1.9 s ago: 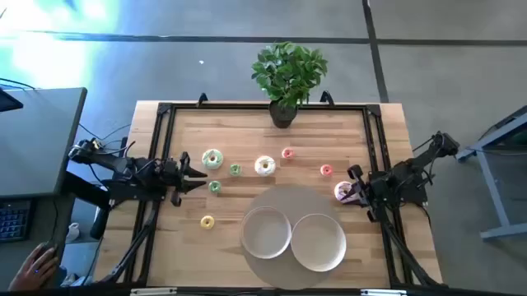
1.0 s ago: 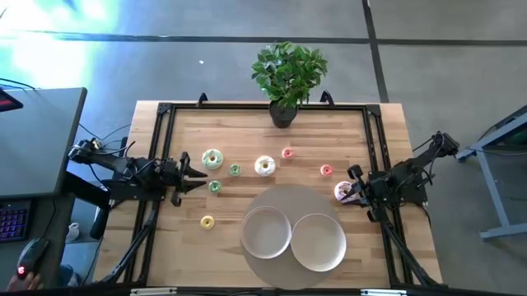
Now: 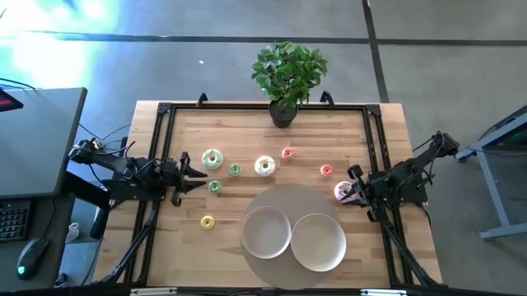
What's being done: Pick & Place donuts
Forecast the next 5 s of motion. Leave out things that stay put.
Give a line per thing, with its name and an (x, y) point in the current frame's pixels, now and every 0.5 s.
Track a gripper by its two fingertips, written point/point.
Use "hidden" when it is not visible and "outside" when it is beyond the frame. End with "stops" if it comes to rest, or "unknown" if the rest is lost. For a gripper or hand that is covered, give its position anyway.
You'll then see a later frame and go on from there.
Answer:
large pink donut: (345, 192) (345, 192) (345, 192) (345, 192) (345, 192) (345, 192) (345, 192) (345, 192) (340, 195) (315, 211) (313, 220)
robot's left gripper: (208, 178)/(207, 184) (208, 177)/(207, 184) (208, 178)/(207, 184) (208, 178)/(207, 184) (208, 174)/(207, 180) (205, 160)/(206, 165) (198, 147)/(200, 152) stops
robot's right gripper: (342, 204)/(341, 201) (342, 204)/(341, 201) (342, 204)/(341, 201) (342, 204)/(341, 201) (344, 201)/(342, 199) (340, 187)/(339, 185) (337, 175)/(338, 168) (342, 201)/(344, 194) (345, 201)/(347, 196) (317, 215)/(317, 214) (316, 237)/(316, 237)

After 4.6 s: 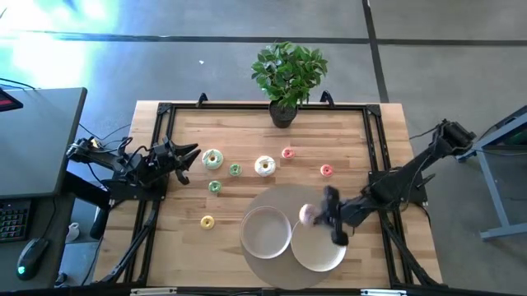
large pink donut: (310, 215) (314, 221) (318, 227) (319, 229) (319, 229) (319, 229) (319, 229) (319, 229) (319, 229) hidden hidden
large white donut: (264, 165) (264, 165) (264, 165) (264, 165) (264, 165) (272, 159) (289, 162) (313, 211) (314, 230) (308, 235) (305, 237)
robot's left gripper: (198, 146)/(201, 151) (199, 147)/(202, 153) (199, 147)/(201, 152) (198, 146)/(200, 151) (198, 146)/(200, 151) (198, 145)/(200, 149) (199, 142)/(202, 147) (201, 145)/(205, 149) (202, 147)/(206, 151) (202, 147)/(206, 151) (206, 155)/(209, 160)
robot's right gripper: (314, 225)/(314, 224) (317, 237)/(317, 236) (323, 239)/(322, 232) (292, 184)/(294, 175) (263, 175)/(264, 167) (264, 168)/(264, 167) (292, 165)/(292, 164) (316, 227)/(316, 226) (316, 239)/(315, 239) (309, 245)/(308, 244) (308, 247)/(304, 240)

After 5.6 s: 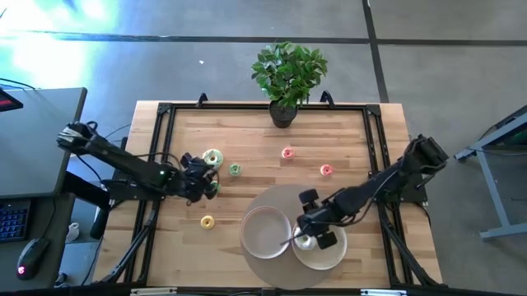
large green donut: (212, 159) (213, 159) (213, 160) (220, 164) (248, 183) (255, 186) (256, 186) (259, 186) (272, 193) (302, 215) (324, 236)
robot's left gripper: (215, 166)/(219, 170) (214, 162)/(217, 167) (214, 166)/(217, 171) (225, 170)/(225, 170) (245, 193)/(245, 193) (253, 193)/(253, 194) (252, 194)/(252, 194) (254, 192)/(254, 193) (256, 178)/(257, 186) (255, 172)/(257, 181) (255, 164)/(258, 172)
robot's right gripper: (309, 227)/(305, 218) (304, 208)/(301, 200) (302, 198)/(300, 190) (283, 191)/(280, 183) (264, 195)/(260, 188) (262, 200)/(257, 191) (260, 193)/(256, 186) (260, 191)/(257, 185) (269, 190)/(268, 189) (308, 222)/(308, 221) (333, 238)/(332, 236)

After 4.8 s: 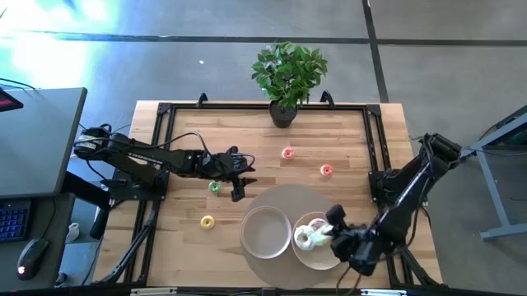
large green donut: (322, 235) (327, 237) (329, 235) (329, 228) (329, 237) (329, 247) stops
robot's left gripper: (256, 170)/(257, 180) (256, 161)/(259, 169) (256, 161)/(259, 169) (256, 161)/(259, 169) (256, 161)/(259, 169) (256, 164)/(259, 172) (256, 162)/(260, 170) (231, 138)/(235, 147) (197, 129)/(204, 137) (199, 135)/(205, 143) (200, 137)/(206, 144)
robot's right gripper: (327, 235)/(326, 233) (332, 238)/(330, 235) (334, 235)/(330, 230) (333, 229)/(330, 224) (332, 245)/(328, 237) (337, 264)/(331, 252) (323, 235)/(321, 222) (326, 186)/(330, 175) (323, 168)/(328, 159) (323, 167)/(330, 160) (321, 172)/(329, 165)

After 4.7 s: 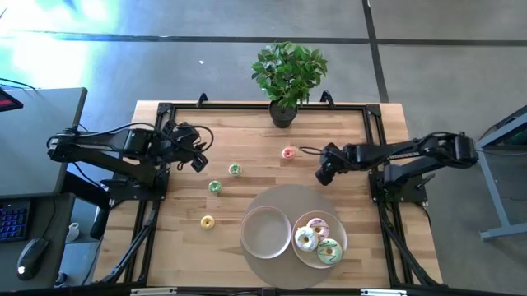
small pink donut: hidden hidden (297, 175) (287, 190) (277, 205) (269, 216) (271, 218) (271, 211) (270, 206) stops
robot's left gripper: (199, 135)/(206, 142) (202, 141)/(208, 148) (213, 147)/(218, 154) (224, 150)/(229, 158) (225, 154)/(229, 162) (225, 154)/(229, 163) (229, 161)/(232, 169) (246, 186)/(248, 195) (245, 176)/(247, 185) stops
robot's right gripper: (323, 169)/(330, 162) (321, 172)/(327, 166) (295, 177)/(295, 177) (266, 210)/(266, 210) (265, 220)/(265, 218) (269, 225)/(267, 219) (269, 221)/(267, 213) (266, 214)/(264, 206) (271, 185)/(271, 177) (285, 156)/(288, 149) (286, 155)/(287, 151)

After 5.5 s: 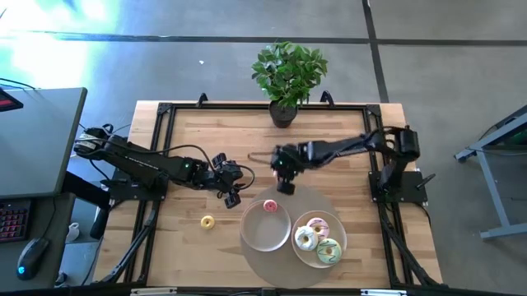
small green donut: hidden hidden hidden hidden hidden hidden hidden (240, 202) (245, 209) (249, 216) (252, 220)
robot's left gripper: (242, 175)/(245, 184) (243, 176)/(246, 185) (237, 180)/(239, 189) (224, 177)/(226, 186) (216, 178)/(220, 186) (214, 184)/(219, 191) (213, 189)/(218, 195) (240, 206)/(240, 206) (252, 217)/(252, 218) (253, 214)/(253, 223) (234, 175)/(237, 184)
robot's right gripper: (279, 174)/(279, 174) (278, 229)/(278, 229) (279, 224)/(279, 223) (279, 221)/(279, 219) (274, 212)/(273, 204) (247, 190)/(246, 181) (253, 190)/(252, 182) (286, 181)/(286, 174) (294, 187)/(293, 181) (294, 192)/(294, 185) (295, 192)/(294, 185)

